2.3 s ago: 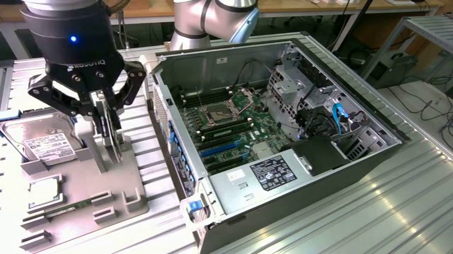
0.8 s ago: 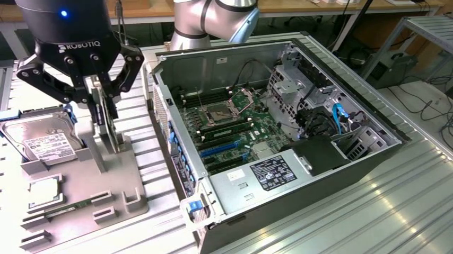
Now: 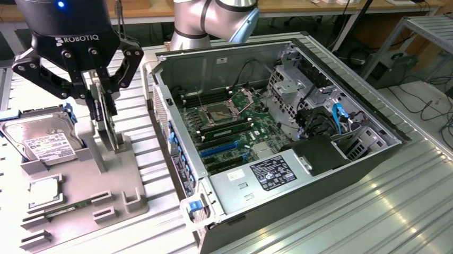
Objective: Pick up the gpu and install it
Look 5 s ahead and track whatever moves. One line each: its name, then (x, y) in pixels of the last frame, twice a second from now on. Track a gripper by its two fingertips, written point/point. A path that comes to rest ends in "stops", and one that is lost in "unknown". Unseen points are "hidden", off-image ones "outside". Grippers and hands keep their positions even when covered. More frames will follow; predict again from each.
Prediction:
graphics card: (102, 112) (100, 107) (98, 102) (95, 94) (95, 90) (97, 89) (99, 88) (101, 87) (104, 86) (106, 85) (108, 85)
gripper: (111, 113)/(97, 116) (110, 110)/(96, 113) (108, 104)/(94, 107) (106, 98)/(91, 101) (105, 92)/(89, 95) (105, 92)/(89, 95) (107, 92)/(92, 95) (111, 91)/(96, 94) (115, 91)/(100, 93) (117, 90)/(102, 93) (118, 90)/(104, 93)

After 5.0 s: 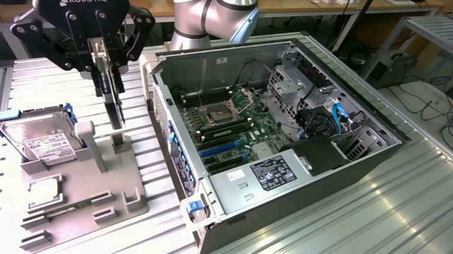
graphics card: (108, 85) (110, 85) (111, 85) (112, 84) (114, 84) (115, 84) (117, 84) (119, 83) (121, 83) stops
gripper: (118, 90)/(104, 93) (119, 90)/(105, 93) (121, 90)/(106, 92) (122, 89)/(107, 92) (123, 89)/(109, 92) (124, 89)/(110, 92) (126, 89)/(111, 91) (128, 89)/(113, 91) (130, 88)/(115, 91) stops

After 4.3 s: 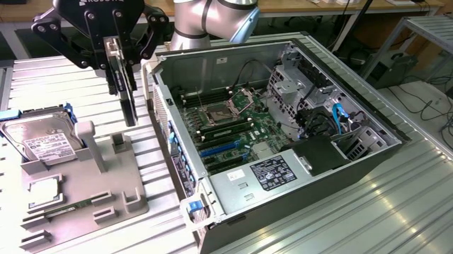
graphics card: (122, 83) (124, 83) (126, 83) (127, 82) (129, 82) (131, 82) (132, 82) (134, 81) (136, 81) (138, 81) (140, 81)
gripper: (131, 88)/(116, 91) (132, 88)/(118, 90) (134, 88)/(119, 90) (135, 87)/(121, 90) (136, 87)/(122, 90) (138, 87)/(124, 89) (140, 86)/(126, 89) (141, 86)/(127, 89) (142, 86)/(129, 89) stops

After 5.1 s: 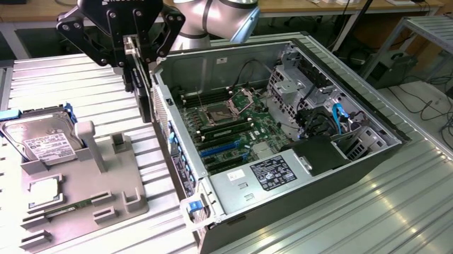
graphics card: (140, 80) (142, 80) (144, 80) (146, 80) (149, 80) (151, 79) (154, 79) (155, 79) (157, 79) (159, 78) (161, 78)
gripper: (146, 86)/(132, 88) (148, 85)/(134, 88) (149, 85)/(136, 87) (151, 85)/(138, 87) (153, 84)/(140, 87) (155, 84)/(141, 87) (157, 84)/(144, 86) (158, 84)/(145, 86) (160, 83)/(147, 86) (162, 83)/(149, 85) (164, 83)/(151, 85)

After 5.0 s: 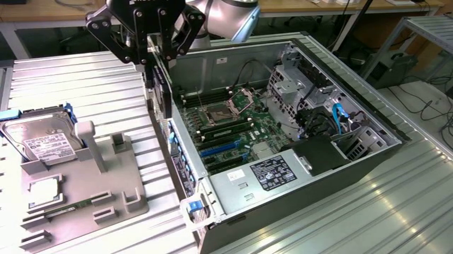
graphics card: (161, 78) (163, 78) (166, 77) (169, 77) (171, 77) (173, 77) (175, 76) (177, 76) (178, 76) (180, 75) (182, 75)
gripper: (164, 83)/(151, 85) (166, 82)/(154, 85) (169, 82)/(156, 84) (170, 82)/(158, 84) (172, 81)/(160, 84) (174, 81)/(161, 83) (176, 81)/(163, 83) (177, 81)/(165, 83) (179, 80)/(167, 83) (181, 80)/(169, 82) (182, 80)/(170, 82)

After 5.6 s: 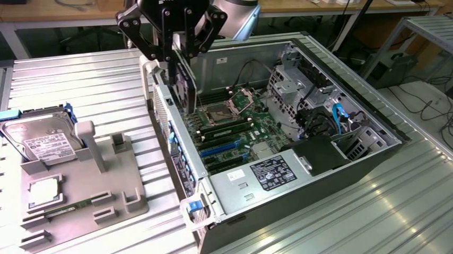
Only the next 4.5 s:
graphics card: (185, 75) (187, 75) (191, 75) (194, 74) (197, 74) (199, 73) (201, 73) (204, 73) (207, 72) (210, 72)
gripper: (185, 79)/(173, 82) (187, 79)/(175, 81) (190, 79)/(178, 81) (193, 78)/(181, 80) (195, 78)/(183, 80) (197, 78)/(186, 80) (200, 77)/(188, 79) (202, 77)/(191, 79) (204, 77)/(193, 79) (207, 76)/(196, 78)

